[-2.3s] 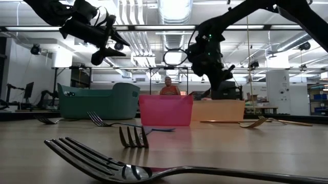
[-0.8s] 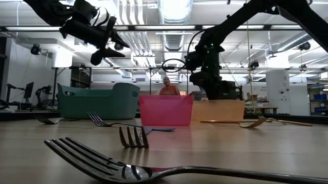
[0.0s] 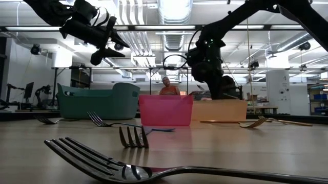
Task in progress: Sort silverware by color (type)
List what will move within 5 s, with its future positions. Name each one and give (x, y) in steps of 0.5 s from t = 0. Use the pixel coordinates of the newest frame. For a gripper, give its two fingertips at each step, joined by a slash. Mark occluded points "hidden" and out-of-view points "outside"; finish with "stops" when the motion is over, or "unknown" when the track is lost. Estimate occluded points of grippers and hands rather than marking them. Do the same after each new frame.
robot's left gripper: (125, 55)/(129, 47) (125, 55)/(129, 47) (125, 55)/(129, 47) (126, 54)/(129, 46) (128, 41)/(129, 30) (114, 49)/(118, 37) (91, 70)/(98, 61) (94, 76)/(101, 68) (95, 89)/(102, 81) (100, 74)/(101, 65) (117, 51)/(116, 41)
robot's right gripper: (214, 98)/(214, 98) (218, 102)/(218, 102) (217, 108)/(219, 109) (204, 89)/(208, 91) (186, 67)/(189, 68) (186, 62)/(188, 63) (187, 62)/(189, 64) (187, 63)/(189, 64) (189, 64)/(191, 65) (185, 55)/(187, 57) (197, 41)/(197, 44)

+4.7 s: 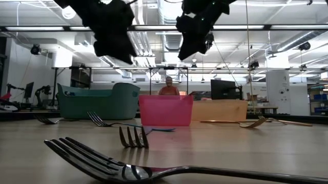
copper knife: (173, 107) (173, 107) (173, 107) (173, 107) (173, 105) (173, 102) (178, 99) (187, 96) (192, 95) (191, 95) (188, 97)
robot's left gripper: (133, 62)/(136, 55) (95, 63)/(91, 57) (88, 97)/(87, 96) (91, 103)/(93, 103) (94, 97)/(97, 98) (106, 67)/(109, 67) (96, 71)/(99, 70) (96, 70)/(98, 70) (96, 70)/(98, 69) (100, 64)/(102, 62) (102, 53)/(103, 49)
robot's right gripper: (180, 57)/(181, 59) (197, 30)/(198, 34) (161, 45)/(162, 49) (133, 79)/(136, 80) (122, 107)/(126, 107) (126, 123)/(135, 121) (123, 123)/(131, 122) (122, 107)/(129, 106) (106, 83)/(116, 87) (130, 97)/(138, 99) (136, 95)/(143, 96)

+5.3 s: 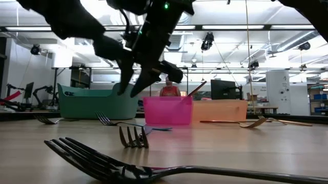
blue metallic fork: (131, 123) (131, 123) (134, 124) (130, 97) (125, 72) (131, 49) (130, 53) (129, 58) (128, 57) (143, 44) (152, 41)
robot's left gripper: (104, 37)/(104, 30) (94, 3)/outside (94, 1)/outside (80, 17)/(74, 10) (74, 24)/(67, 18) (77, 31)/(74, 25) (91, 7)/(95, 6) (87, 12)/(93, 12) (87, 10)/(93, 9) (103, 3)/(107, 1) (115, 17)/(118, 13)
robot's right gripper: (123, 91)/(131, 93) (124, 122)/(132, 123) (127, 129)/(131, 129) (121, 91)/(122, 92) (118, 68)/(119, 68) (128, 49)/(128, 49) (141, 60)/(141, 60) (127, 55)/(127, 55) (120, 59)/(120, 59) (133, 46)/(133, 46) (154, 42)/(154, 42)

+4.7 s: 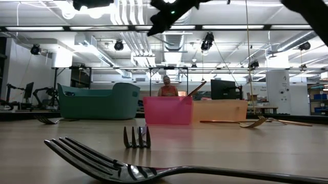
blue metallic fork: (154, 37) (152, 44) (150, 47) (150, 45) (141, 49) (120, 59) (106, 66) (107, 73) (112, 74) (123, 64) (133, 55)
robot's left gripper: (110, 5)/(113, 2) (120, 24)/(123, 20) (131, 37)/(134, 35) (140, 39)/(141, 39) (139, 38)/(139, 38) (110, 48)/(110, 48) (102, 54)/(102, 54) (104, 68)/(104, 68) (105, 68)/(105, 68) (117, 46)/(117, 46) (131, 43)/(131, 43)
robot's right gripper: (148, 37)/(148, 36) (151, 47)/(151, 47) (147, 46)/(147, 46) (147, 45)/(147, 45) (146, 45)/(148, 45) (164, 57)/(167, 56) (174, 63)/(177, 63) (181, 58)/(184, 60) (178, 54)/(180, 56) (163, 44)/(164, 47) (142, 41)/(141, 45)

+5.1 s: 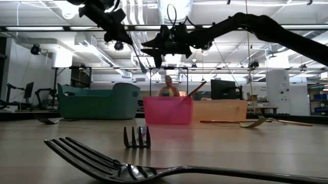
blue metallic fork: (135, 53) (137, 52) (137, 47) (136, 40) (135, 39) (134, 40) (138, 39) (141, 38) (144, 37) (146, 38) (147, 39)
robot's left gripper: (132, 42)/(132, 42) (132, 43)/(132, 43) (135, 33)/(135, 33) (130, 28)/(130, 28) (131, 27)/(131, 27) (129, 25)/(131, 23) (127, 26)/(131, 23) (124, 23)/(130, 21) (136, 30)/(141, 25) (138, 27)/(142, 23) (145, 28)/(147, 24)
robot's right gripper: (141, 43)/(140, 48) (139, 52)/(139, 56) (133, 47)/(133, 51) (132, 41)/(132, 44) (130, 42)/(130, 42) (130, 42)/(131, 42) (137, 44)/(137, 44) (141, 42)/(141, 42) (139, 36)/(139, 36) (141, 33)/(141, 33) (143, 35)/(143, 35)

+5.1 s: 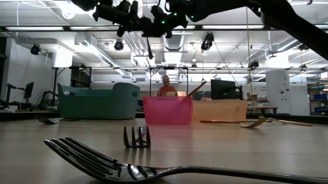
blue metallic fork: (147, 39) (148, 37) (145, 27) (141, 23) (131, 20) (125, 30) (120, 42) (116, 55) (115, 70) (114, 84) (115, 88)
robot's left gripper: (145, 27)/(147, 25) (145, 24)/(145, 24) (138, 16)/(138, 16) (132, 18)/(132, 18) (129, 7)/(129, 7) (120, 15)/(120, 15) (121, 33)/(121, 33) (114, 46)/(114, 46) (111, 65)/(111, 65) (115, 72)/(115, 72) (116, 79)/(116, 79)
robot's right gripper: (143, 36)/(143, 36) (142, 36)/(143, 36) (140, 37)/(140, 37) (138, 37)/(139, 38) (136, 41)/(138, 43) (153, 39)/(155, 40) (178, 18)/(178, 18) (176, 26)/(176, 26) (184, 46)/(184, 46) stops

